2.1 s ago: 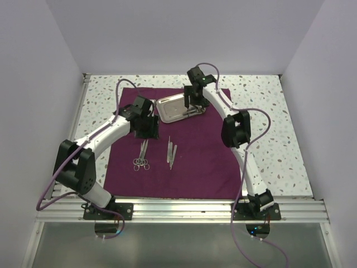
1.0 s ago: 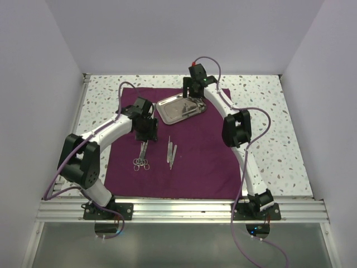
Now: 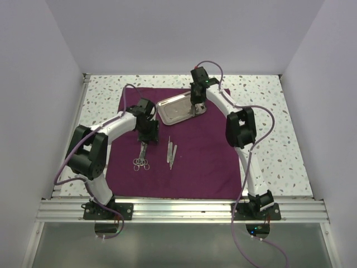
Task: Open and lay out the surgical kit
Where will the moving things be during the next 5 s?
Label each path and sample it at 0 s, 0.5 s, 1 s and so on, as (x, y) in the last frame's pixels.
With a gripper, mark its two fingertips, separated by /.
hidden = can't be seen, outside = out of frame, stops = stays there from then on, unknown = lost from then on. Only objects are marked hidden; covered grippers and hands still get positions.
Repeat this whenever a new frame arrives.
thin steel tweezers: (195, 110) (193, 112) (191, 114) (190, 114) (191, 114) (203, 111) (217, 155) (222, 168) stops
broad steel tweezers: (193, 109) (188, 114) (187, 115) (185, 115) (183, 116) (183, 116) (183, 116) (183, 116) (181, 121) stops
thin steel tweezers: (172, 100) (172, 101) (172, 102) (171, 102) (171, 102) (168, 108) (168, 113) (168, 113) (173, 114) stops
robot's left gripper: (149, 143)/(158, 143) (154, 136)/(162, 135) (152, 139)/(160, 139) (151, 141)/(159, 141) (151, 141)/(159, 142) (155, 127)/(162, 127) (158, 115)/(163, 115) (158, 118)/(161, 118) (160, 116)/(160, 116) (159, 115)/(161, 116) (160, 118)/(162, 118)
robot's right gripper: (193, 103)/(193, 103) (178, 107)/(194, 108) (188, 115)/(194, 115) (189, 116)/(193, 116) (191, 115)/(191, 115) (201, 114)/(201, 114) (218, 163)/(218, 163) (214, 173)/(223, 174) (200, 139)/(211, 138) (181, 127)/(191, 126) (179, 125)/(185, 125)

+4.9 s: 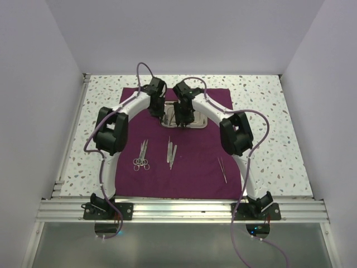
broad steel tweezers: (182, 121) (183, 121) (194, 124) (215, 157) (219, 168) stops
thin steel tweezers: (173, 114) (173, 114) (173, 114) (173, 114) (174, 117) (176, 120) (178, 122) (200, 146) (213, 169) (213, 172) (213, 172)
robot's left gripper: (160, 118)/(162, 118) (159, 120)/(161, 120) (155, 112)/(160, 112) (165, 109)/(171, 109) (170, 113)/(176, 113) (172, 117)/(174, 117) (174, 118)/(174, 118) (206, 148)/(206, 148) (212, 172)/(214, 172) (206, 169)/(219, 169) (148, 160)/(160, 159)
robot's right gripper: (178, 126)/(185, 125) (182, 125)/(183, 124) (191, 124)/(191, 124) (219, 168)/(219, 167) (212, 169)/(225, 168) (211, 158)/(224, 157) (213, 145)/(228, 144) (237, 132)/(261, 137) (255, 133)/(277, 143) (250, 147)/(271, 155) (242, 153)/(264, 157)

